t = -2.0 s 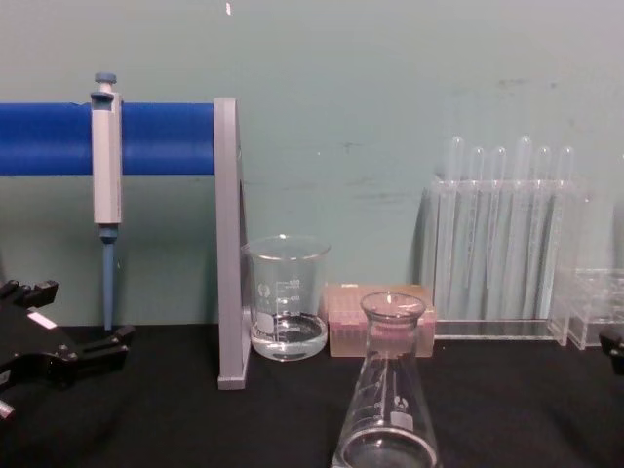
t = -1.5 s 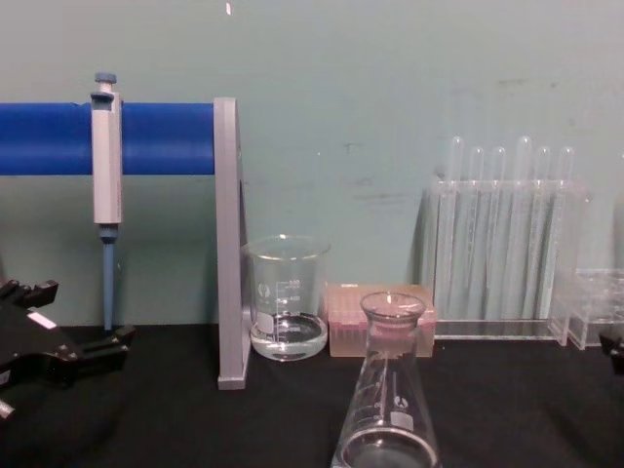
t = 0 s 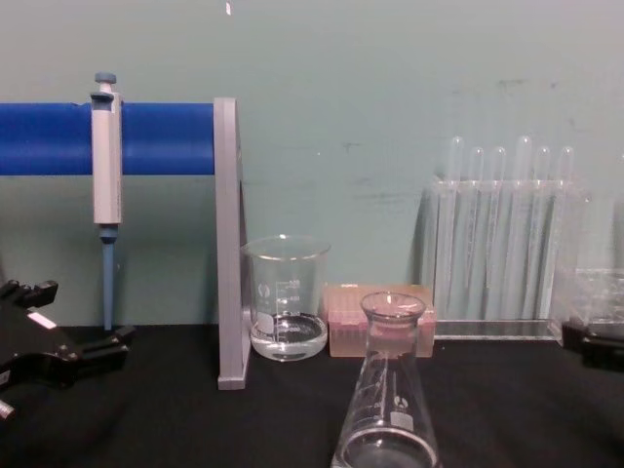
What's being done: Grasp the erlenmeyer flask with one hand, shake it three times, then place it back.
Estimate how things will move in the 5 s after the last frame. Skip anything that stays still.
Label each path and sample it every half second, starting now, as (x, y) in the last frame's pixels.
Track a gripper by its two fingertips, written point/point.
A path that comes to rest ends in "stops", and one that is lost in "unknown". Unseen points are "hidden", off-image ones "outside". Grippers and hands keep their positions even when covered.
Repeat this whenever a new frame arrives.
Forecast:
robot's right gripper: (570, 332)/outside (508, 336)/(566, 305) (463, 348)/(518, 314) (414, 359)/(470, 319) (373, 363)/(429, 319) (348, 357)/(404, 313) (338, 350)/(394, 308) (342, 355)/(398, 311) (345, 351)/(394, 312) (357, 341)/(383, 321) (357, 340)/(382, 320)

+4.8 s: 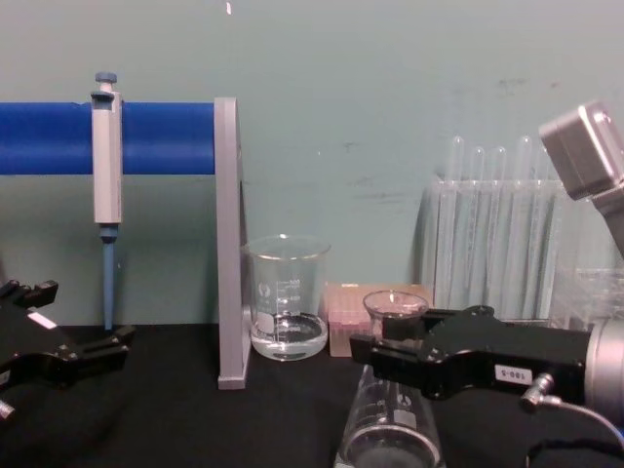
glass erlenmeyer flask: (391, 399) (391, 374) (395, 331) (398, 301) (399, 280) (399, 282) (399, 285) (399, 288) (395, 289) (391, 290) (375, 299)
robot's right gripper: (357, 341)/(382, 321) (359, 310)/(385, 292) (365, 257)/(391, 241) (371, 219)/(397, 205) (370, 206)/(397, 192) (371, 211)/(398, 198) (371, 212)/(397, 199) (370, 214)/(397, 200) (367, 215)/(394, 202) (364, 216)/(391, 202) (349, 216)/(376, 202)

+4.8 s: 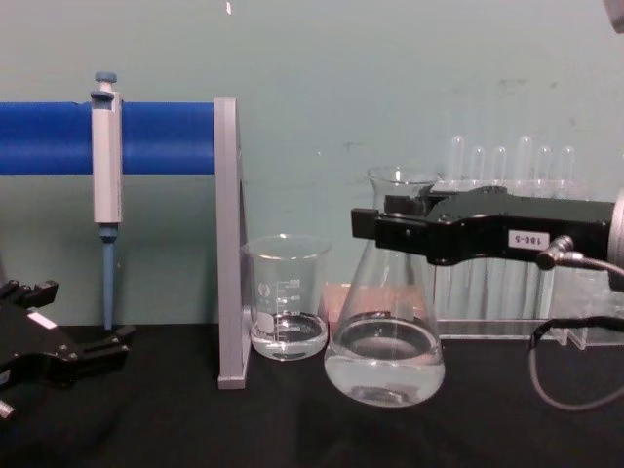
glass erlenmeyer flask: (388, 291) (355, 312) (322, 334) (301, 351) (327, 326) (394, 291) (442, 279) (465, 276) (445, 280) (401, 302) (350, 328)
robot's right gripper: (359, 217)/(386, 203) (331, 224)/(358, 208) (285, 248)/(311, 228) (258, 265)/(283, 240) (288, 243)/(313, 222) (365, 217)/(392, 202) (416, 210)/(444, 197) (449, 208)/(477, 197) (430, 210)/(459, 199) (361, 229)/(388, 216) (301, 254)/(327, 235)

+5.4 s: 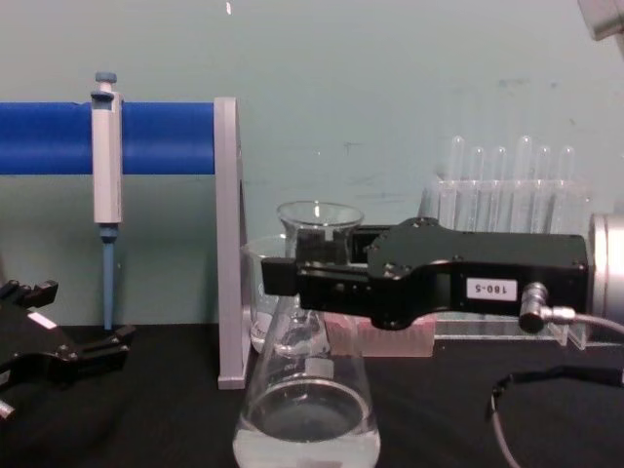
glass erlenmeyer flask: (310, 349) (295, 367) (331, 330) (405, 285) (460, 271) (469, 267) (438, 270) (393, 284) (369, 308) (362, 337) (364, 359)
robot's right gripper: (270, 267)/(295, 244) (250, 285)/(274, 257) (297, 247)/(323, 228) (375, 215)/(403, 202) (442, 203)/(474, 193) (458, 202)/(490, 194) (420, 197)/(450, 188) (366, 208)/(394, 195) (337, 233)/(362, 216) (330, 265)/(355, 246) (332, 297)/(357, 277)

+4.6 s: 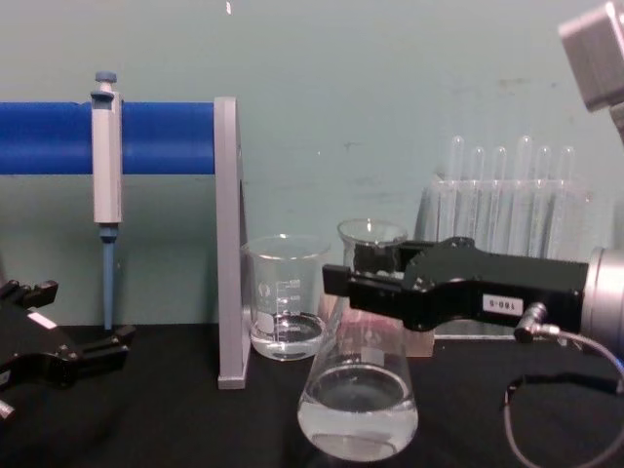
glass erlenmeyer flask: (361, 343) (364, 363) (368, 382) (366, 395) (366, 402) stops
robot's right gripper: (329, 271)/(354, 252) (334, 302)/(358, 282) (337, 322)/(361, 302) (333, 334)/(357, 314) (332, 344)/(356, 324) (332, 346)/(356, 325) (323, 353)/(363, 318) (318, 359)/(371, 313) (364, 366)/(413, 317) (442, 331)/(493, 288) (487, 278)/(558, 260)

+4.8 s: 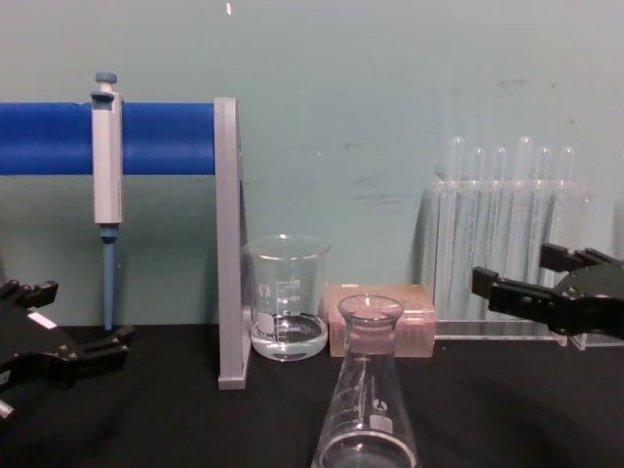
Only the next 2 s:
robot's right gripper: (478, 277)/(544, 252) (481, 325)/(552, 309) (480, 378)/(551, 359) stops

